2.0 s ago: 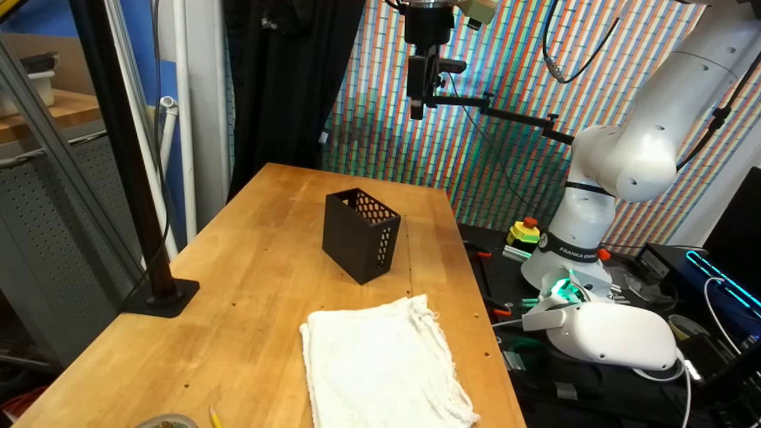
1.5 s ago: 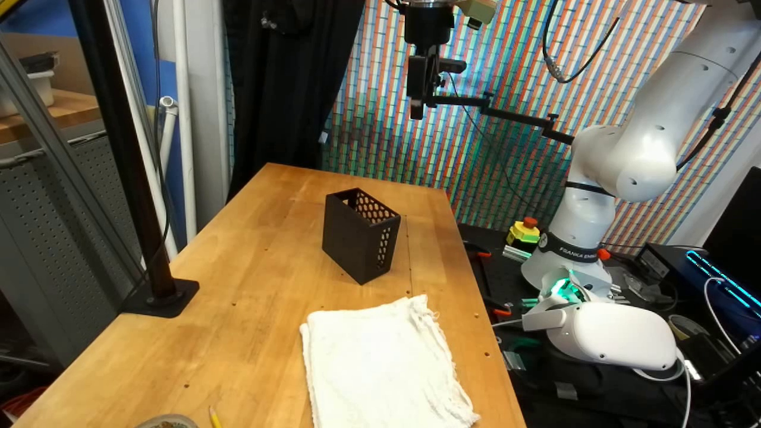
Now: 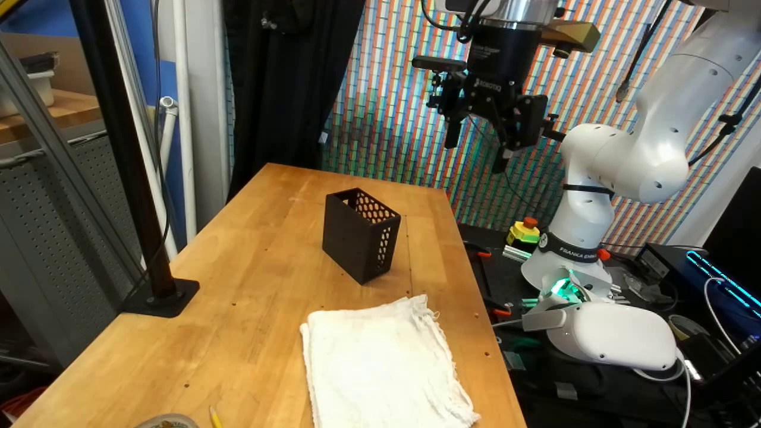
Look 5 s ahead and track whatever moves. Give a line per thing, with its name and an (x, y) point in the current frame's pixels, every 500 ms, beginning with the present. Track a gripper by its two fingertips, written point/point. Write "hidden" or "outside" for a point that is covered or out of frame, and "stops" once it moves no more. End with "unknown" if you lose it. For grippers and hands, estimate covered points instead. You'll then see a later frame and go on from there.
white cloth: (383, 371) (383, 371) (383, 371) (383, 371) (383, 371) (383, 371) (383, 371) (383, 371) (397, 377) (415, 384) (430, 391)
gripper: (449, 147)/(493, 170) (440, 171)/(496, 192) (429, 172)/(486, 189) (431, 177)/(488, 194) (424, 231)/(494, 246) (410, 316)/(477, 313) (374, 355)/(433, 338) (349, 366)/(404, 347) (364, 365)/(416, 347) (397, 369)/(425, 359) (424, 367)/(425, 367)

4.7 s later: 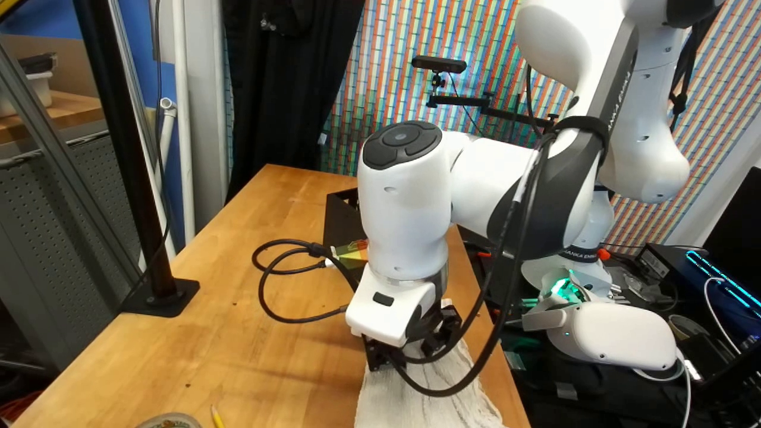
white cloth: (421, 386) (424, 384) (383, 316) (344, 202) (344, 193) (347, 191) (349, 207) (355, 222) stops
gripper: (404, 367)/(422, 361) (427, 363)/(428, 363) (390, 282)/(392, 282) (354, 175)/(356, 176) (356, 167)/(357, 168) (363, 174)/(364, 175) (373, 192)/(374, 193) (385, 221)/(386, 221) (380, 214)/(382, 215) stops

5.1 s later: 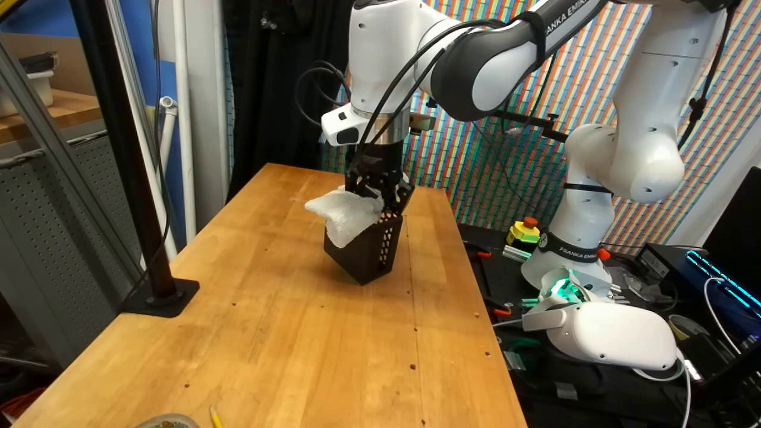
black perforated box: (361, 237) (361, 237) (359, 235) (359, 235) (359, 235) (359, 236) (358, 237) (358, 239) (360, 244) (363, 249) (365, 255)
gripper: (377, 216)/(378, 217) (369, 213)/(385, 219) (357, 179)/(398, 195) (367, 185)/(388, 194) (372, 188)/(373, 188) (367, 199)/(368, 199) (365, 210)/(367, 211) (367, 225)/(368, 226) (368, 229)/(369, 230) (371, 236)/(373, 236) (376, 231)/(378, 232)

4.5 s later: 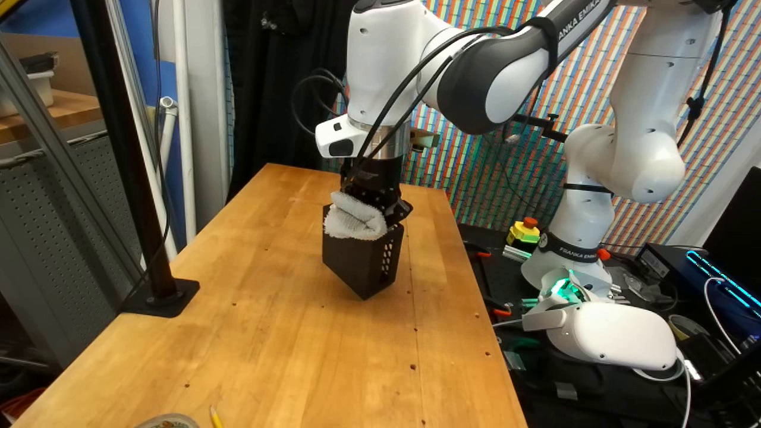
gripper: (372, 236)/(373, 237) (376, 231)/(378, 231) (376, 208)/(378, 209) (383, 166)/(385, 167) (396, 191)/(397, 192) (400, 211)/(401, 212) (392, 221)/(394, 222) (385, 225)/(387, 225) (379, 240)/(381, 241) (377, 247)/(379, 247) (375, 246)/(377, 246)

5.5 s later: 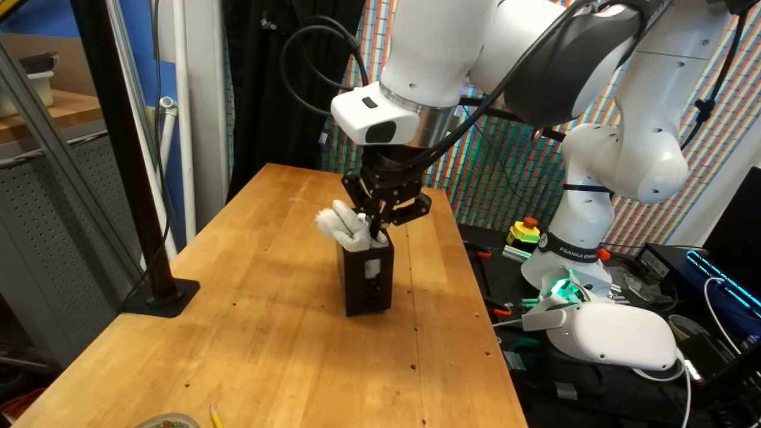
white cloth: (359, 238) (362, 239) (364, 240) (366, 241) (366, 241) (367, 241) (372, 246) (378, 248) (379, 249) (380, 253) (385, 259)
black perforated box: (365, 264) (367, 265) (369, 266) (371, 266) (371, 266) (371, 266) (372, 267) (376, 269) stops
gripper: (371, 232)/(373, 233) (375, 219)/(377, 220) (349, 209)/(351, 210) (321, 219)/(323, 219) (313, 211)/(315, 212) (328, 201)/(330, 202) (358, 223)/(359, 224) (376, 222)/(378, 223) (383, 222)/(385, 223) (388, 233)/(390, 233) (391, 249)/(393, 250)

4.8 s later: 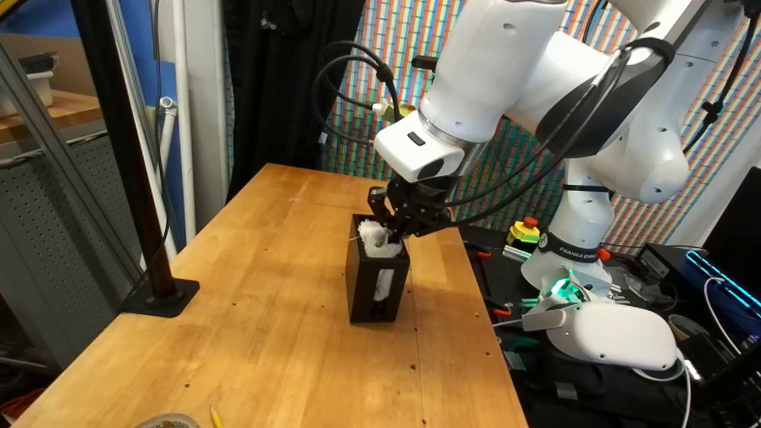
gripper: (389, 242)/(391, 243) (395, 253)/(397, 254) (396, 253)/(397, 254) (390, 244)/(392, 245) (386, 216)/(388, 218) (394, 234)/(396, 235) (377, 249)/(379, 250) (376, 230)/(377, 231) (389, 210)/(392, 213) (396, 213)/(428, 227) (443, 233)/(447, 234)

